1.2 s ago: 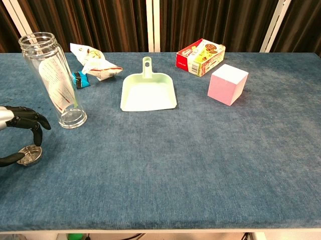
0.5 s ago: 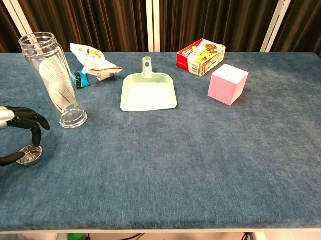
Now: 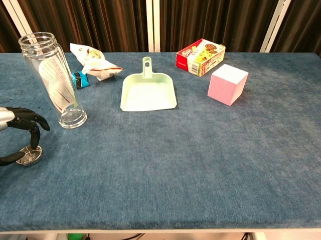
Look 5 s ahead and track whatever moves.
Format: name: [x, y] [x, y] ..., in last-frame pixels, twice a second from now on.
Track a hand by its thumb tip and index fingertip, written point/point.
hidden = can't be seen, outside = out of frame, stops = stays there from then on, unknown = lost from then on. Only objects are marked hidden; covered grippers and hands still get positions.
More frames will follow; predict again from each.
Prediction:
small metal tea strainer: [29, 155] [29, 155] [27, 156] [24, 154] hidden hidden [24, 20] [32, 34] [36, 40] [37, 44] [35, 46]
left robot hand: [24, 154]/[34, 148] [24, 153]/[31, 149] [24, 152]/[28, 151] [22, 149]/[24, 148] outside outside [18, 8]/[22, 8] [28, 23]/[31, 24] [33, 30]/[35, 30] [35, 35]/[38, 35] [35, 36]/[38, 37]

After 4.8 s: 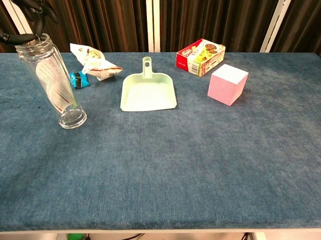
left robot hand: [36, 37]/[39, 37] [33, 36]/[40, 35] [28, 37]/[42, 32] [24, 42]/[38, 30] [25, 49]/[38, 33] [30, 57]/[42, 40] [33, 62]/[44, 44] [36, 68]/[46, 48] [39, 72]/[47, 51] [39, 71]/[48, 51] [36, 61]/[45, 42]

